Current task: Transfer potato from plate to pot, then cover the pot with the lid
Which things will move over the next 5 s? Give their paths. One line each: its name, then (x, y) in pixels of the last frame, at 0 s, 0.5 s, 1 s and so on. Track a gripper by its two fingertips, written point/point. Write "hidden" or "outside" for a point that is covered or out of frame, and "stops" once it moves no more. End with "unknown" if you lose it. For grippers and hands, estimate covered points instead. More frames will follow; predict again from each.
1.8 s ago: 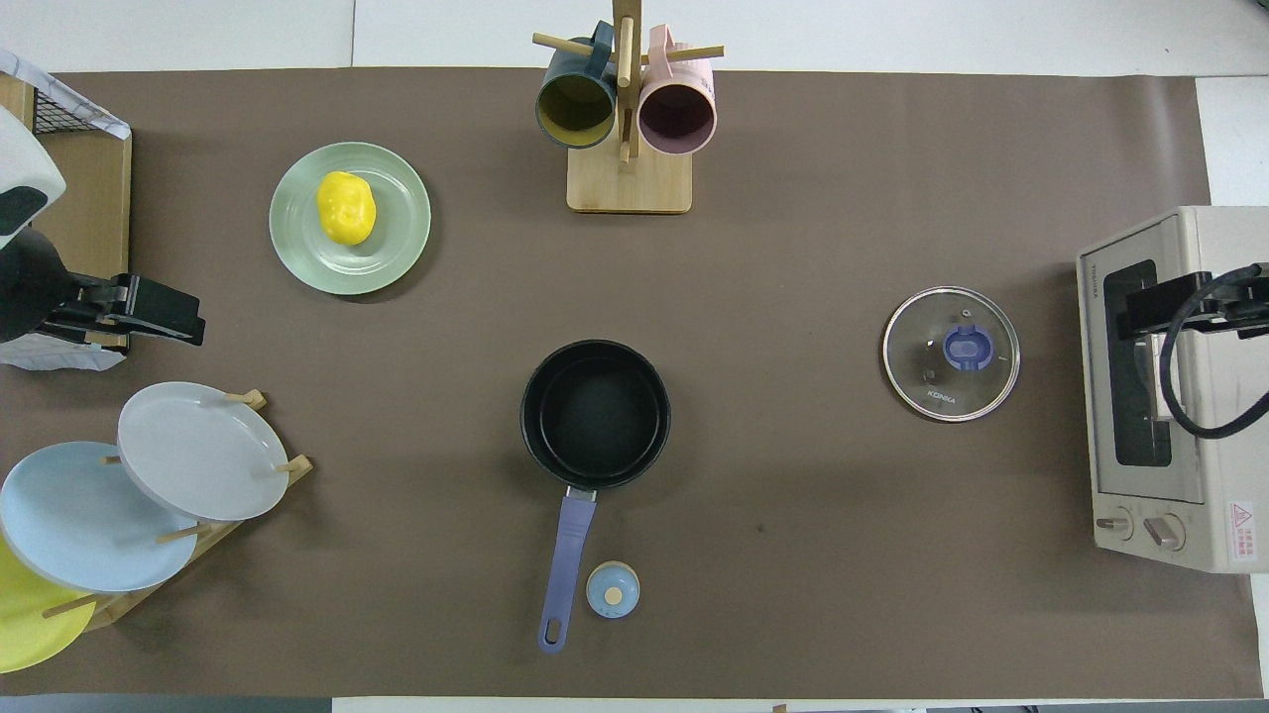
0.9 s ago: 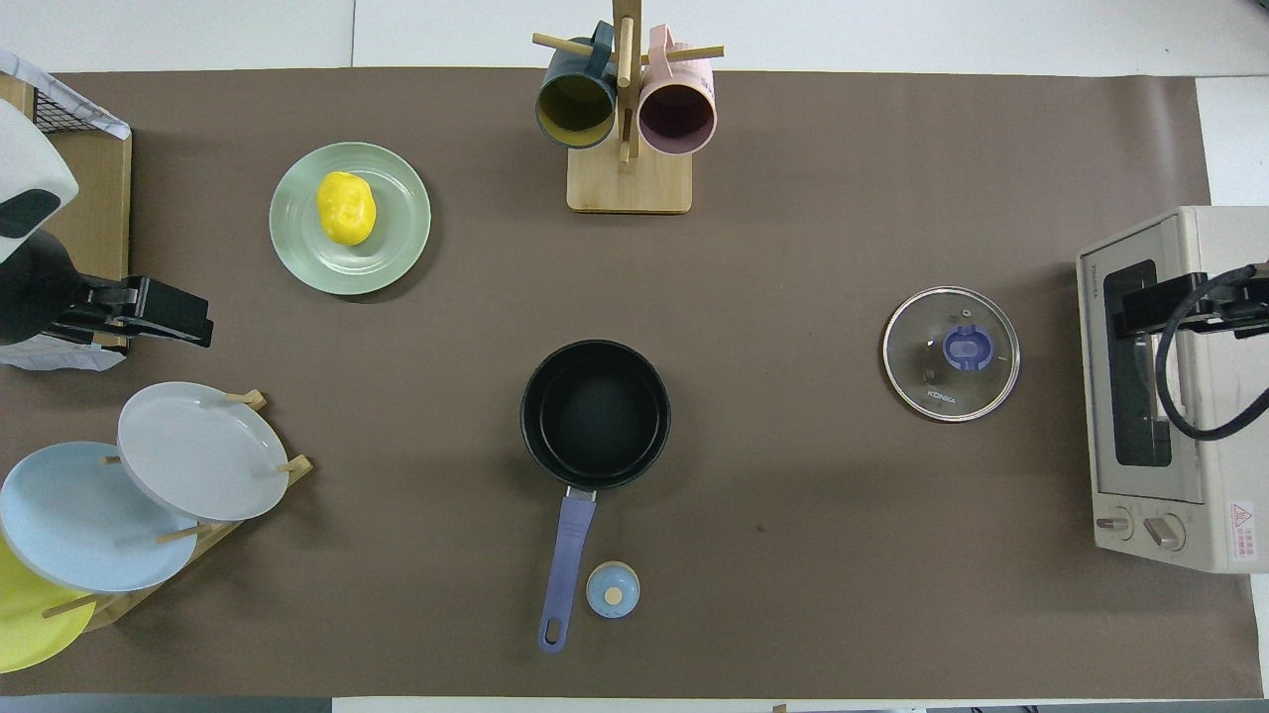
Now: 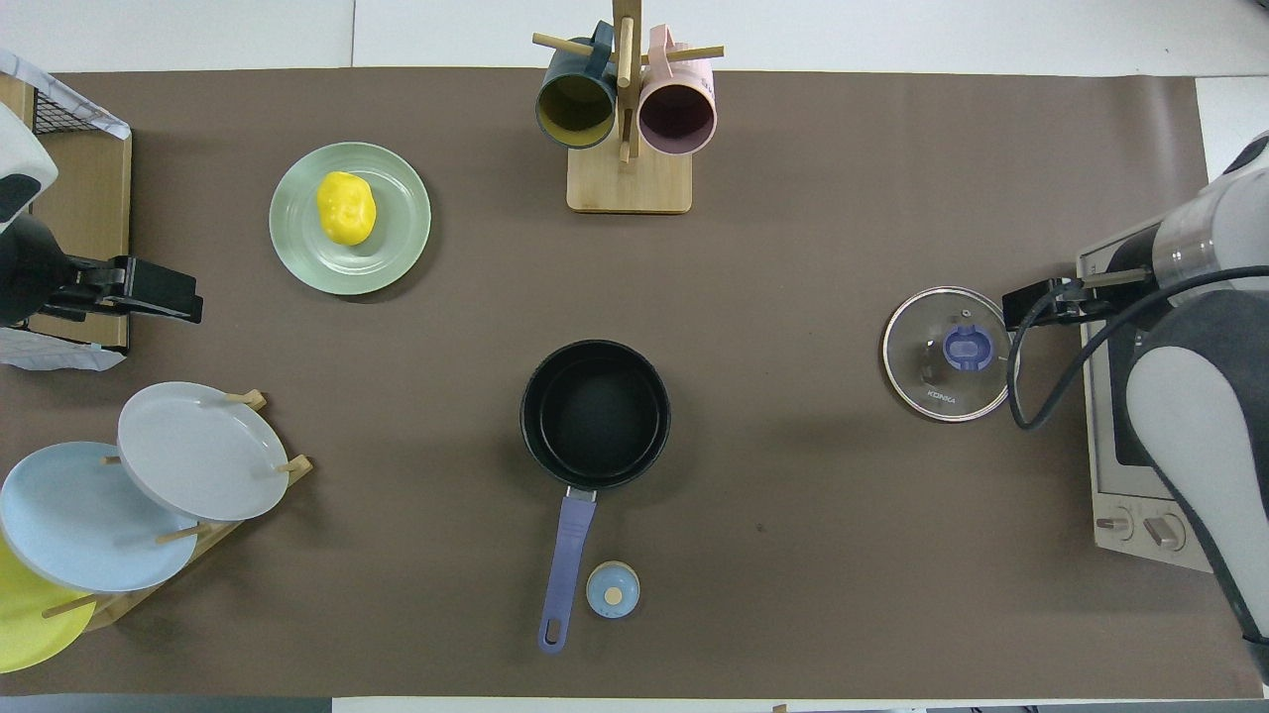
yellow potato: (345, 206) (345, 206) (345, 206) (345, 206) (346, 207) (348, 210) (352, 208) (396, 247) (511, 355) (596, 420) (596, 424)
glass lid with blue knob: (950, 353) (950, 353) (950, 353) (950, 353) (950, 353) (950, 353) (949, 353) (950, 355) (960, 349) (936, 332) (870, 327)
robot's left gripper: (188, 305)/(78, 304) (264, 249)/(170, 248) (330, 193)/(251, 191) (368, 190)/(296, 182) (368, 186)/(296, 175) (384, 204)/(316, 198) (372, 205)/(326, 201) (397, 195)/(344, 194) (549, 342)/(489, 343) (621, 404)/(568, 405) (620, 403)/(569, 404)
robot's right gripper: (1103, 309)/(1007, 318) (1036, 297)/(953, 306) (1013, 291)/(936, 303) (986, 300)/(915, 315) (981, 309)/(913, 327) (985, 321)/(918, 339) (980, 333)/(922, 349) (989, 338)/(942, 353) (984, 339)/(939, 355) (1007, 298)/(953, 316) (888, 312)/(833, 331)

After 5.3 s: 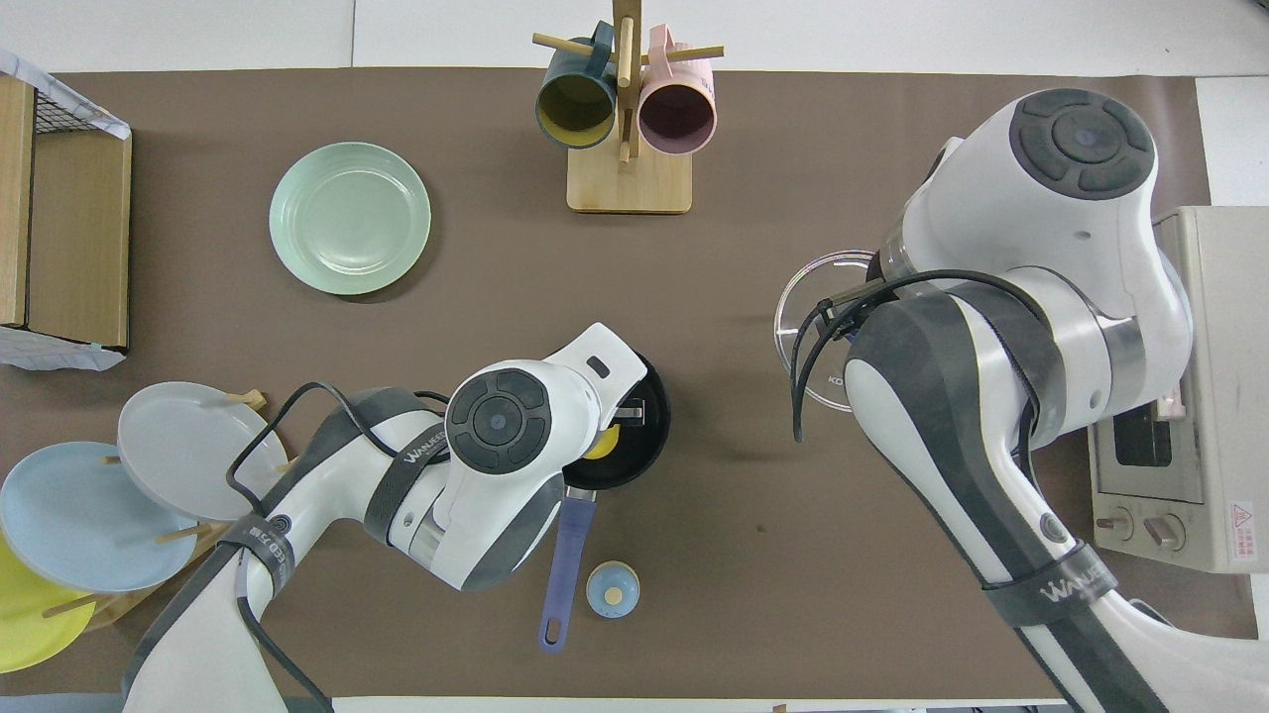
glass lid with blue knob: (857, 331) (854, 329) (853, 327) (831, 329) (740, 352) (634, 400) (601, 420) hidden hidden hidden hidden
robot's left gripper: (617, 406)/(568, 406) (620, 412)/(572, 412) (628, 421)/(574, 419) (602, 386)/(521, 382) (314, 274)/(212, 266) (231, 334)/(118, 319) (211, 335)/(97, 325) (173, 352)/(54, 346) (180, 351)/(63, 349) (174, 346)/(56, 345) (159, 342)/(41, 344)
robot's right gripper: (890, 310)/(835, 329) (889, 308)/(834, 326) (889, 306)/(833, 324) (887, 306)/(831, 324) (756, 339)/(697, 352) (668, 391)/(610, 401) (629, 417)/(573, 428) (622, 408)/(568, 419) stops

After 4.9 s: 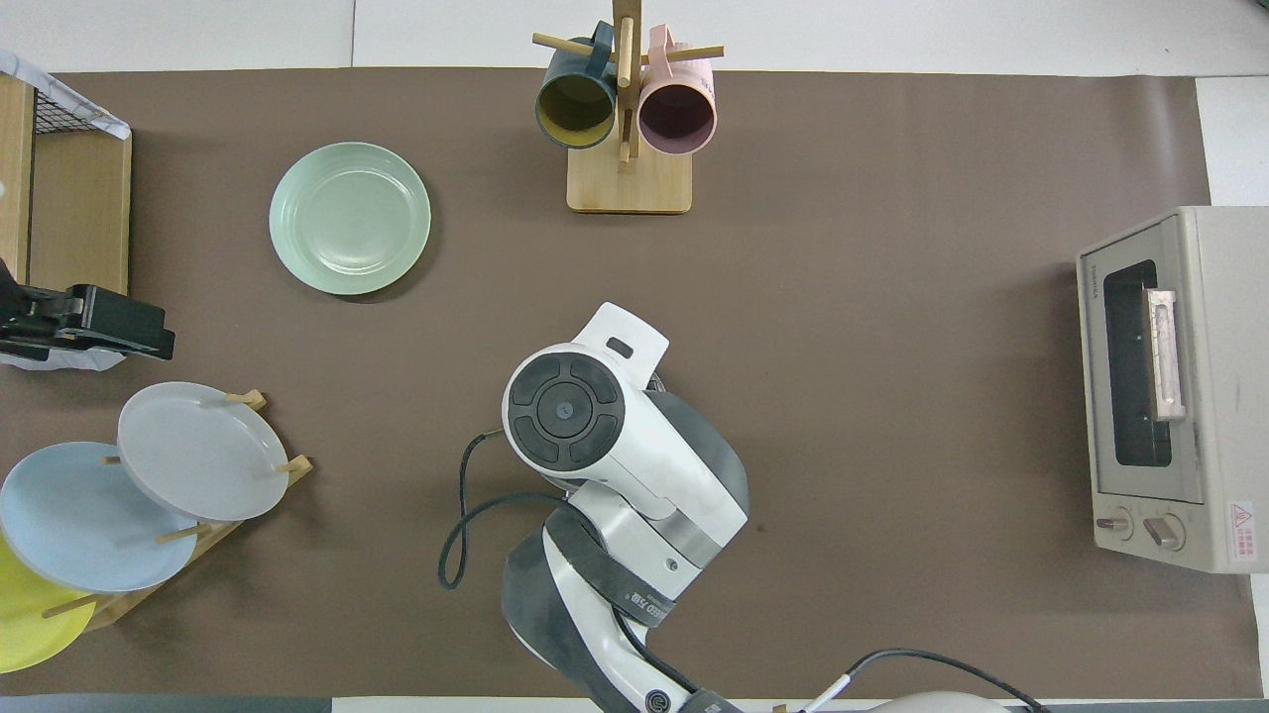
robot's left gripper: (158, 342)/(40, 344) (158, 341)/(40, 343) (156, 342)/(37, 344) (135, 345)/(12, 348) (113, 346)/outside (155, 366)/(39, 373) stops
robot's right gripper: (616, 403)/(563, 415) (628, 395)/(558, 412) (645, 367)/(564, 384) (832, 288)/(739, 305) (1128, 305)/(1020, 314) (1171, 322)/(1060, 326) (1179, 325)/(1070, 328) (1217, 327)/(1107, 324) (1241, 324)/(1130, 323) stops

